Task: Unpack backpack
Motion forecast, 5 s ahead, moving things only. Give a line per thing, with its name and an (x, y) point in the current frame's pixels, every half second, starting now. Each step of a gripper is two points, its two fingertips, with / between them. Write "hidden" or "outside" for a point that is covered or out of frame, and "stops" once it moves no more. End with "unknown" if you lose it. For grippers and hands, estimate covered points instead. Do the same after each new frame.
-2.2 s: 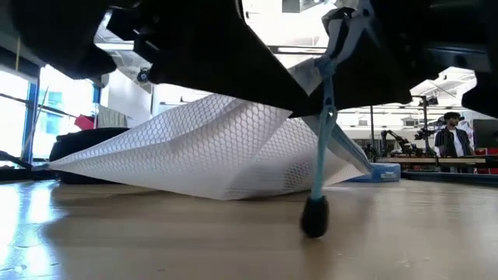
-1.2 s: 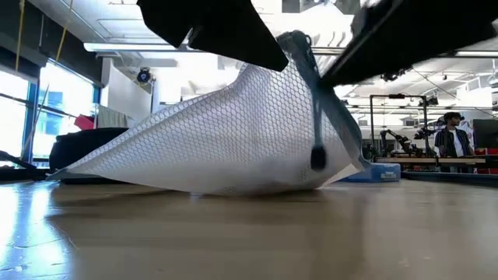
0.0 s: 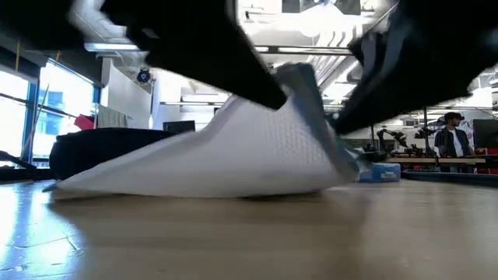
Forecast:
white mesh pouch with blue zipper: (233, 152) (218, 166) (226, 175) (215, 182) (209, 182) (210, 169) (210, 168) (191, 181) (183, 195) (183, 201) (183, 201)
flat dark retail package: hidden hidden (276, 173) hidden hidden (300, 162) (307, 161) (332, 160) (378, 117) (406, 129) (401, 157)
flat blue box: (361, 172) (361, 172) (361, 172) (361, 172) (361, 172) (361, 172) (361, 172) hidden (361, 172) (361, 172) (348, 172)
robot's left gripper: (282, 71)/(282, 71) (209, 126)/(209, 126) (151, 154)/(151, 154) outside (225, 72)/(230, 76) (231, 151)/(231, 151) (229, 148)/(229, 148) (208, 143)/(208, 143) stops
robot's right gripper: (333, 136)/(333, 136) (377, 161)/(377, 161) (408, 170)/(408, 170) (415, 143)/(414, 141) (400, 194)/(374, 174) (319, 163)/(306, 144) (298, 177)/(283, 155) (326, 158)/(324, 155) (472, 59)/(471, 59) (395, 131)/(395, 130) (363, 161)/(363, 160)

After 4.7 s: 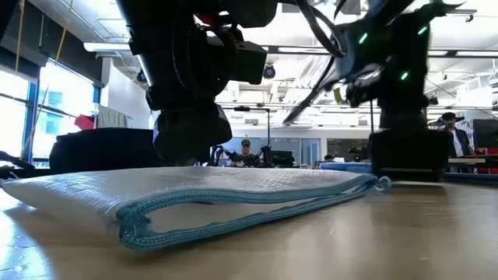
white mesh pouch with blue zipper: (183, 201) (183, 201) (183, 201) (183, 201) (184, 200) (193, 196) (201, 191) (199, 187) (191, 184) (191, 175) (191, 165)
flat dark retail package: (409, 156) (395, 158) (401, 163) (406, 167) (411, 171) stops
flat blue box: (361, 172) (339, 172) stops
robot's left gripper: (207, 145)/(207, 145) (209, 146)/(209, 146) (208, 146)/(208, 146) (207, 148)/(207, 148) (257, 114)/(257, 114) (280, 128)/(294, 130) (200, 163)/(199, 190) (120, 144)/(118, 151) (138, 171)/(137, 172) (171, 151)/(170, 165) (185, 130)/(189, 143)
robot's right gripper: (399, 150)/(399, 149) (369, 162)/(369, 161) (389, 163)/(390, 159) (371, 138)/(370, 125) (438, 108)/(398, 99) (431, 141)/(401, 118) (437, 159)/(404, 135) stops

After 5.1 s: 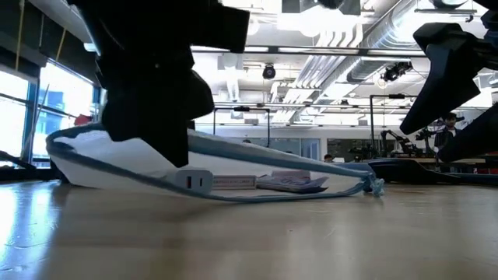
white mesh pouch with blue zipper: (191, 163) (214, 138) (206, 138) (204, 139) (206, 144) (206, 145) (205, 145) (203, 145) (193, 142) (185, 146) (185, 146)
lavender plastic packet: (292, 184) (316, 185) (321, 184) (344, 182) (445, 176) (468, 190) (464, 185) (446, 171) (363, 129) (274, 111) hidden
white USB charger: (188, 183) hidden hidden hidden hidden (225, 183) (225, 183) (224, 183) (221, 182) (207, 183) (207, 183)
small white staples box: (233, 183) hidden hidden hidden hidden (253, 184) (253, 184) (252, 183) (247, 183) (234, 183) (234, 183)
pink USB charger: (291, 180) (301, 178) (301, 178) (301, 178) (302, 180) (302, 180) (302, 180) (299, 179) (281, 177) (258, 179) (258, 179)
robot's left gripper: (180, 132)/(185, 145) (242, 75)/(242, 75) (247, 76)/(247, 76) (247, 77)/(247, 77) (218, 90)/(218, 90) (211, 91)/(211, 91) (213, 91)/(213, 91) (213, 92)/(213, 92) (214, 92)/(214, 92) (211, 97)/(211, 97) (212, 97)/(212, 97)
robot's right gripper: (436, 158)/(403, 134) (379, 172)/(355, 152) (322, 198)/(321, 190) (341, 192)/(341, 192) (458, 94)/(458, 94) (363, 94)/(363, 94) outside/(493, 123) outside/(481, 214) (348, 123)/(347, 122) (265, 126)/(265, 126) (260, 154)/(262, 154)

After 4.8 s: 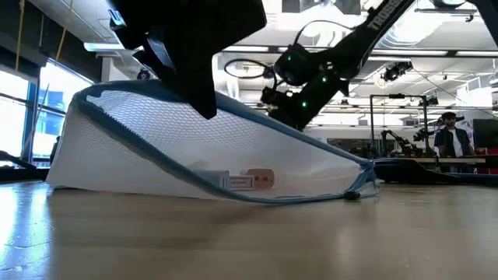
white mesh pouch with blue zipper: (185, 146) (185, 146) (187, 145) (219, 143) (244, 141) (238, 140) (228, 143) (226, 143) (226, 143) (226, 142) (230, 139)
white USB charger: (207, 183) (207, 183) (207, 183) hidden hidden hidden (385, 105) hidden hidden hidden hidden
small white staples box: (234, 183) (234, 183) (234, 183) hidden hidden hidden (283, 185) (283, 185) (283, 185) (284, 185) hidden
pink USB charger: (258, 179) (258, 179) (258, 179) hidden hidden hidden (300, 181) (300, 181) (300, 181) (300, 181) hidden
robot's left gripper: (212, 97)/(212, 97) (212, 97)/(212, 97) (215, 95)/(215, 95) (291, 71)/(291, 71) (292, 70)/(292, 70) (291, 67)/(291, 67) (246, 82)/(246, 82) (248, 82)/(248, 82) (252, 82)/(252, 82) (255, 81)/(255, 81) (260, 73)/(260, 73)
robot's right gripper: (260, 154)/(260, 154) (261, 153)/(267, 152) (343, 131)/(322, 132) (387, 114)/(352, 118) (318, 148)/(300, 147) (290, 200)/(279, 184) (405, 147)/(378, 141) (304, 122)/(307, 125) (279, 153)/(293, 153) (291, 128)/(293, 125) outside/(434, 83)

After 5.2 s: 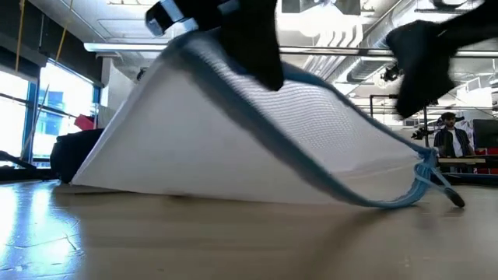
white mesh pouch with blue zipper: (233, 138) (227, 133) (220, 129) (214, 124) (206, 143) (198, 162) (196, 174) (228, 186) (279, 206) (290, 193) (296, 181)
robot's left gripper: (280, 64)/(280, 64) (299, 55)/(299, 55) (299, 56)/(299, 56) (292, 60)/(292, 60) (275, 63)/(275, 63) (261, 53)/(269, 55) (217, 32)/(230, 36) (202, 158)/(203, 158) (228, 178)/(228, 178) (234, 182)/(234, 182) (247, 181)/(247, 181)
robot's right gripper: outside/(394, 118) (291, 147)/(284, 145) (269, 162)/(270, 160) (259, 166)/(263, 164) (219, 175)/(231, 178) (268, 191)/(271, 190) (281, 187)/(281, 180) (282, 186)/(282, 180) (316, 186)/(312, 174) (295, 183)/(288, 173) (275, 192)/(269, 187)

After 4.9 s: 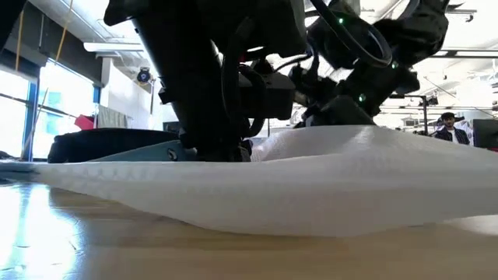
white mesh pouch with blue zipper: (296, 180) (300, 184) (303, 208) (303, 191) (316, 181) (311, 154) (296, 152) (289, 131) (288, 124) (313, 184) (305, 176)
robot's left gripper: (246, 181)/(246, 181) (227, 180)/(227, 180) (211, 177)/(211, 177) (201, 184)/(201, 184) (241, 169)/(241, 169) (279, 185)/(279, 185) (262, 189)/(262, 189) (267, 189)/(267, 189) (268, 189)/(268, 189) (263, 190)/(263, 190) (262, 190)/(262, 190)
robot's right gripper: (278, 184)/(271, 180) (280, 181)/(279, 180) (333, 176)/(333, 176) (306, 139)/(302, 139) (302, 135)/(287, 132) (300, 134)/(286, 131) (353, 181)/(334, 170) (325, 176)/(312, 166) (337, 212)/(327, 204) (379, 171)/(360, 166) (370, 173)/(353, 168)

